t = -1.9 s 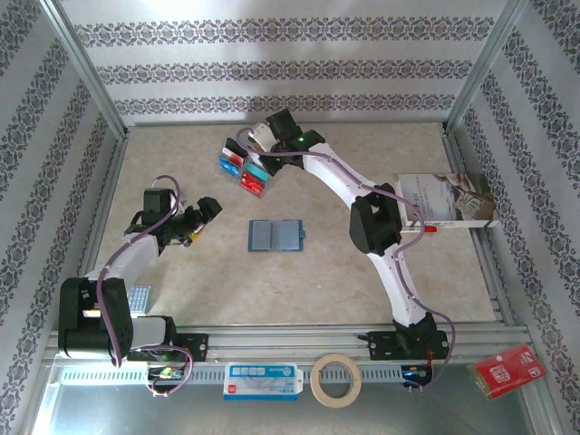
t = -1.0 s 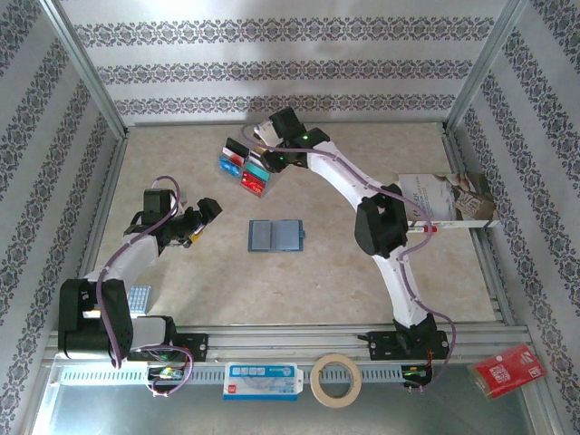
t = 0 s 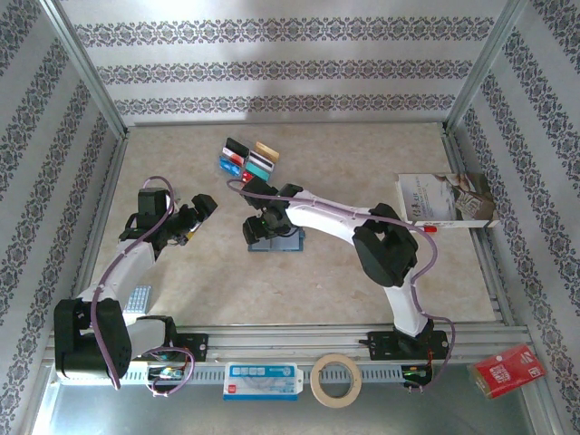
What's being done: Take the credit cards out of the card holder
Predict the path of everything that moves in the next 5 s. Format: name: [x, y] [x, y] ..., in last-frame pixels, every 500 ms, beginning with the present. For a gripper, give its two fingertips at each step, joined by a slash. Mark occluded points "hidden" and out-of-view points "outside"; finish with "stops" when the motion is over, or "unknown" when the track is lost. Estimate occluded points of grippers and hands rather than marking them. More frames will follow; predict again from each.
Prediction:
robot's left gripper: [197, 223]/[215, 204] [200, 224]/[217, 204] [211, 229]/[227, 211] [237, 231]/[246, 224] [254, 231]/[257, 229] [262, 237]/[265, 235] [257, 239]/[261, 236] [260, 242]/[263, 240] [263, 239]/[266, 236] [264, 239]/[267, 236] [265, 235]/[269, 232]
robot's right gripper: [252, 237]/[270, 232] [257, 243]/[276, 236] [265, 241]/[276, 238] [271, 239]/[275, 238] [272, 239]/[274, 238] [271, 238]/[273, 238] [269, 238]/[271, 238] [268, 239]/[271, 239] [264, 220]/[270, 221] [271, 225]/[278, 225] [281, 217]/[291, 217]

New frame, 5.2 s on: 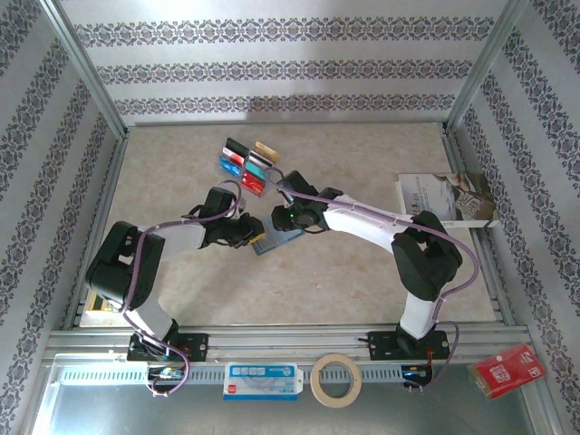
blue card holder: [274, 232] [274, 232] [274, 232] [266, 241] stops
robot's left gripper: [262, 233]/[266, 230] [235, 233]/[240, 227] [236, 234]/[242, 229] [245, 237]/[250, 232] [252, 246]/[256, 242] [250, 248]/[254, 245] [252, 247]/[256, 244] [257, 242]/[261, 238] [271, 231]/[279, 225] [254, 225]/[262, 217] [240, 231]/[246, 227]
robot's right gripper: [276, 221]/[286, 220] [262, 232]/[272, 228] [266, 237]/[270, 235] [261, 243]/[264, 243] [261, 240]/[264, 240] [261, 240]/[263, 240] [261, 240]/[263, 241] [263, 225]/[269, 226] [280, 215]/[287, 216] [278, 213]/[284, 214] [259, 228]/[261, 228]

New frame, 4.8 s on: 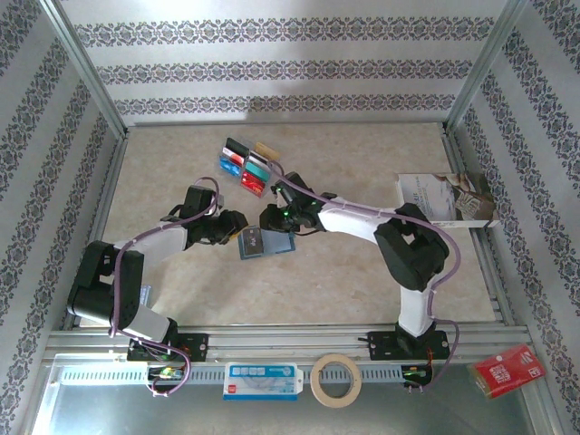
robot's left gripper: [241, 229]/[248, 223] [241, 233]/[246, 230] [244, 233]/[247, 231] [241, 237]/[244, 235] [241, 237]/[244, 235] [241, 237]/[244, 236] [241, 237]/[245, 235] [240, 237]/[245, 234] [241, 229]/[246, 227] [252, 236]/[256, 234] [251, 235]/[254, 234]
robot's right gripper: [261, 224]/[266, 225] [259, 230]/[261, 230] [260, 231]/[262, 231] [260, 232]/[263, 233] [260, 233]/[263, 234] [258, 234]/[261, 234] [258, 234]/[260, 234] [259, 234]/[259, 234] [267, 230]/[268, 230] [269, 229]/[269, 229] [269, 230]/[274, 231]

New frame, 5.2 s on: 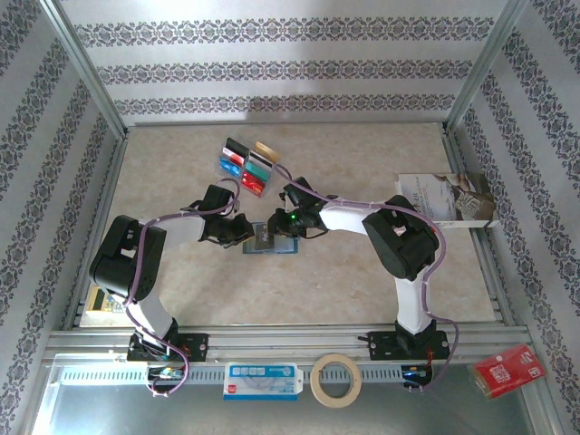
black credit card: [264, 237] [269, 228] [275, 220] [270, 205] [270, 189] [270, 183] [264, 187] [256, 194] hidden hidden hidden
robot's left gripper: [252, 235]/[254, 233] [251, 234]/[254, 233] [244, 232]/[254, 228] [250, 210]/[262, 199] [260, 202]/[265, 193] [263, 192]/[264, 188] [263, 189]/[263, 188] [241, 190]/[241, 189] [232, 163]/[233, 162] [233, 145]/[234, 145] [236, 146]/[237, 145]
robot's right gripper: [268, 231]/[274, 232] [272, 229]/[272, 229] [285, 220]/[285, 220] [277, 198]/[277, 199] [278, 184]/[279, 184] [278, 177]/[278, 178] [279, 177]/[280, 181] [296, 185]/[303, 195] [308, 196]/[328, 207] [314, 197]/[335, 206] [315, 198]/[336, 207]

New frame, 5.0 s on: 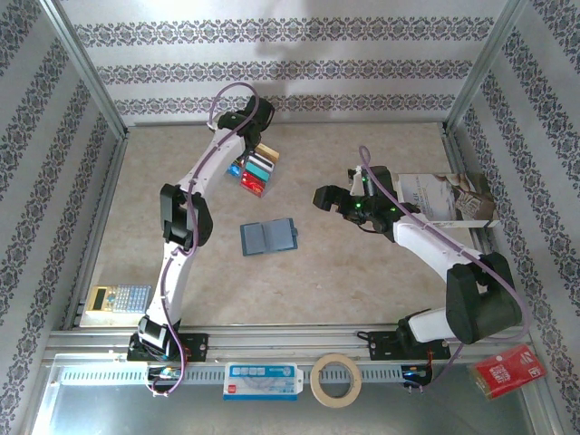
robot's left gripper: [236, 145]/[236, 145] [239, 144]/[240, 143] [241, 145]/[241, 145] [243, 144]/[249, 138] [238, 147]/[248, 141] [195, 194]/[212, 181] [181, 217]/[195, 202] [182, 217]/[195, 202] [185, 217]/[198, 202] stops
robot's right gripper: [315, 198]/[336, 207] [315, 199]/[336, 208] [315, 199]/[336, 208] [314, 199]/[336, 208] [302, 211]/[324, 217] [259, 231]/[281, 226] [244, 241]/[263, 232] [247, 244]/[263, 236] [250, 240]/[262, 236] [250, 240]/[262, 236] [254, 237]/[262, 236]

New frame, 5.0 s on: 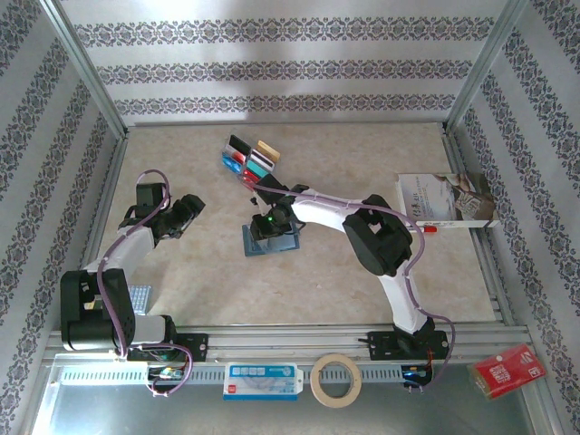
robot's left gripper: [189, 218]/[202, 204] [210, 220]/[218, 211] [244, 233]/[249, 229] [250, 235]/[254, 231] [257, 227]/[261, 223] [251, 229]/[254, 226] [253, 229]/[255, 227] [251, 234]/[253, 233] stops
robot's right gripper: [255, 237]/[262, 236] [257, 233]/[260, 232] [259, 233]/[265, 232] [273, 229]/[283, 228] [281, 219]/[291, 219] [261, 232]/[267, 233] [267, 229]/[271, 230] [267, 235]/[272, 236] stops

